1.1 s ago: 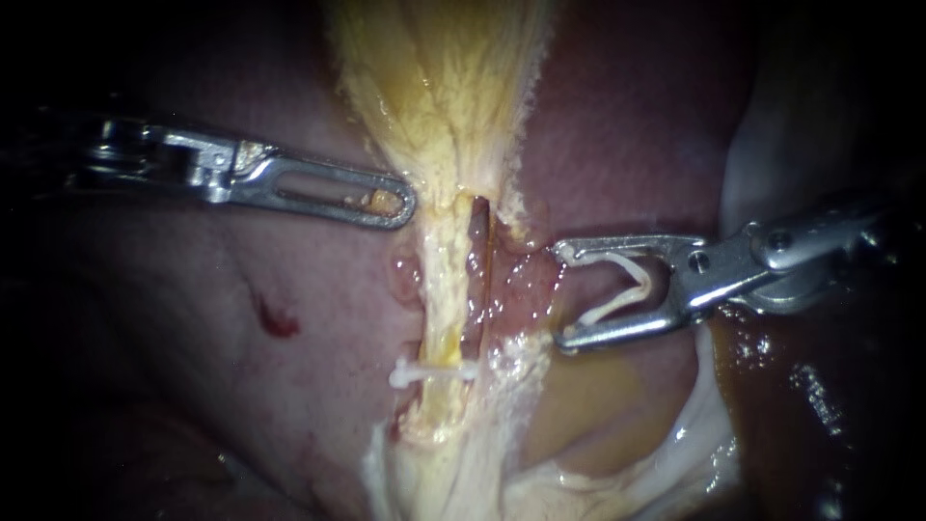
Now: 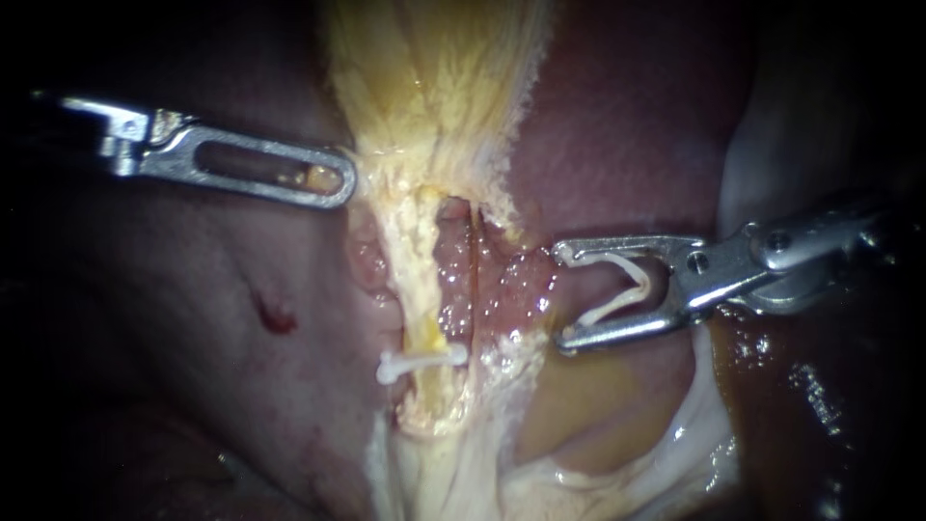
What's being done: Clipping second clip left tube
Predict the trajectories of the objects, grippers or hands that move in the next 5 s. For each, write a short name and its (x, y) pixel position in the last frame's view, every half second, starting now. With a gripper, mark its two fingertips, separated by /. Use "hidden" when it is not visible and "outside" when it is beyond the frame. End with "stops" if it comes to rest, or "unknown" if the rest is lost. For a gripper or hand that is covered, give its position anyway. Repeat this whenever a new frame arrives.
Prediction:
white surgical clip: (608, 289) (595, 297) (557, 319) (519, 338) (501, 338) (490, 342) (468, 363) (443, 363) (429, 366) (424, 373) (416, 389)
closed white surgical clip: (422, 363) (422, 365) (423, 366) (425, 368) (426, 368) (426, 369) (423, 374) (418, 376) (418, 379) (416, 383) (412, 393)
pale yellow duct: (417, 297) (417, 299) (419, 300) (422, 302) (424, 302) (423, 303) (421, 305) (416, 307) (416, 309) (415, 311) (412, 317)
left gripper: (356, 179)/(350, 185) (357, 185)/(351, 191) (359, 188)/(353, 194) (361, 191)/(356, 197) (363, 194)/(357, 199) (364, 195)/(358, 201) (366, 194)/(360, 200) (372, 195)/(366, 201) stops
right gripper: (556, 250)/(558, 344) (543, 259)/(546, 353) (506, 283)/(509, 375) (471, 303)/(471, 390) (455, 303)/(454, 385) (446, 307)/(445, 386) (425, 329)/(424, 412) (400, 328)/(398, 410) (381, 335)/(384, 413) (371, 342)/(380, 420) (359, 355)/(373, 433)

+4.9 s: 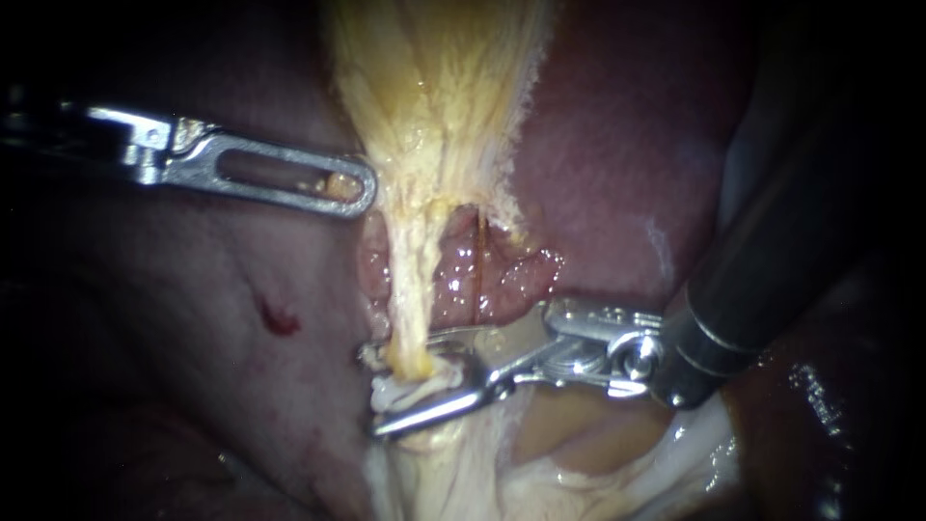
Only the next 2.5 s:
white surgical clip: (417, 386) (414, 399) (411, 412) (408, 424) stops
closed white surgical clip: (412, 391) (411, 402) (409, 414) (408, 426) stops
pale yellow duct: (412, 316) (410, 322) (409, 329) stops
right gripper: (360, 352)/(373, 431) (356, 370)/(370, 442) (352, 388)/(367, 453) (347, 407)/(363, 463) (347, 413)/(359, 451) (346, 419)/(354, 439)

